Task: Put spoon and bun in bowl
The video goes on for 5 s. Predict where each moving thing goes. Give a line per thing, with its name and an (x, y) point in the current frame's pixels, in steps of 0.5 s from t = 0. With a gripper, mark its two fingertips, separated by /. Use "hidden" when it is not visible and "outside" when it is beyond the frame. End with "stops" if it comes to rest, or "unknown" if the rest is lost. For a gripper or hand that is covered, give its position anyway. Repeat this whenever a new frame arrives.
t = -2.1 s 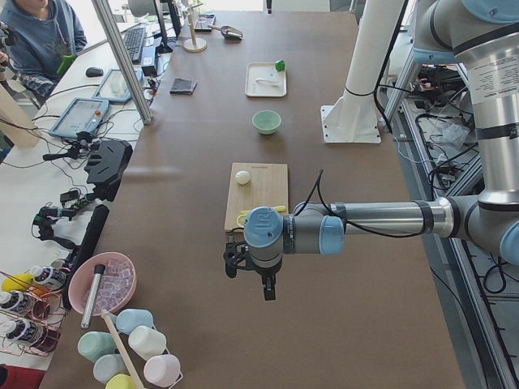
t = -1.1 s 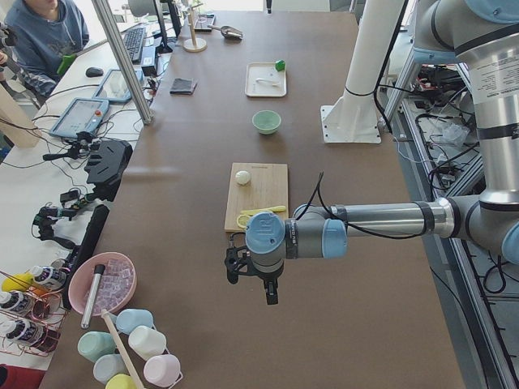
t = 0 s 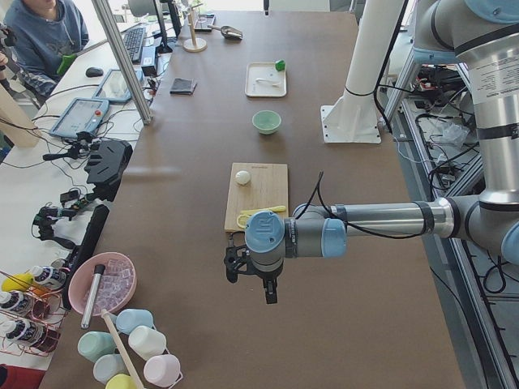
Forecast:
robot's left gripper: (272, 295)/(269, 265) (272, 295)/(269, 265) (269, 292)/(266, 262) (268, 286)/(265, 257) (268, 287)/(265, 258) (268, 287)/(264, 257) (266, 286)/(263, 256) (266, 285)/(263, 256) (265, 284)/(262, 254) (254, 257)/(252, 231) (248, 225)/(247, 204)
robot's right gripper: (267, 14)/(267, 7) (266, 15)/(267, 8) (266, 19)/(267, 13) (260, 35)/(262, 29) (259, 59)/(263, 51) (263, 73)/(267, 64) (260, 81)/(265, 72) (262, 82)/(265, 77) (264, 81)/(265, 80) (262, 82)/(263, 81) (261, 87)/(262, 85)

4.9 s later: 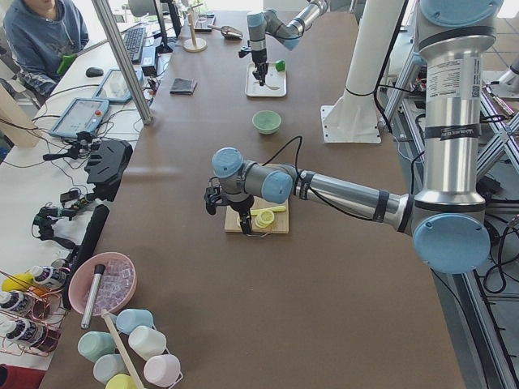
white spoon: (269, 86) (269, 98) (267, 105) (264, 111) (261, 118) (261, 118) (261, 118) hidden hidden hidden (261, 118)
white round bun: hidden hidden hidden hidden (242, 177) (242, 177) (242, 177) (239, 166) (251, 143) (263, 133) (273, 123)
robot's left gripper: (249, 230)/(248, 207) (247, 204)/(246, 185) (249, 194)/(247, 176) (256, 187)/(253, 171) (256, 180)/(254, 164) (250, 181)/(250, 165) (248, 182)/(248, 173) (247, 166)/(246, 164) (258, 137)/(257, 136) (272, 118)/(272, 117) (275, 119)/(271, 112)
robot's right gripper: (261, 86)/(262, 84) (260, 94)/(262, 93) (257, 99)/(259, 98) (253, 103)/(256, 102) (251, 105)/(259, 103) (247, 94)/(261, 91) (247, 87)/(260, 84) (249, 78)/(262, 75) (249, 70)/(261, 66) (248, 64)/(259, 60) (247, 62)/(258, 58)

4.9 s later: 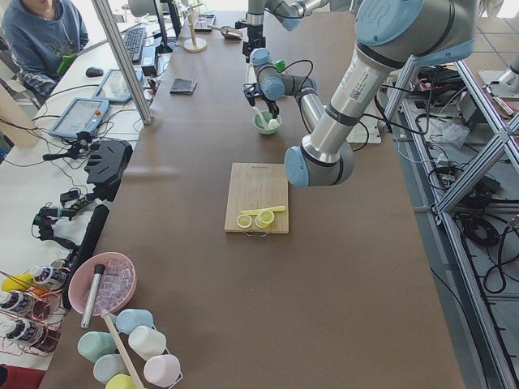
robot's left gripper: (274, 117)/(272, 113) (265, 132)/(260, 118) (234, 158)/(238, 143) (215, 203)/(226, 185) (215, 256)/(227, 232) (219, 292)/(230, 264) (225, 309)/(236, 279) (233, 316)/(240, 284) (236, 318)/(242, 286) (240, 319)/(246, 286) (242, 317)/(246, 285)
robot's right gripper: (247, 62)/(258, 58) (246, 58)/(256, 53) (243, 47)/(251, 41) (250, 35)/(255, 29) (253, 25)/(257, 19) (253, 21)/(257, 15) (251, 20)/(255, 14) (251, 20)/(254, 14) (251, 20)/(254, 14) (250, 20)/(253, 14) (248, 16)/(253, 10)

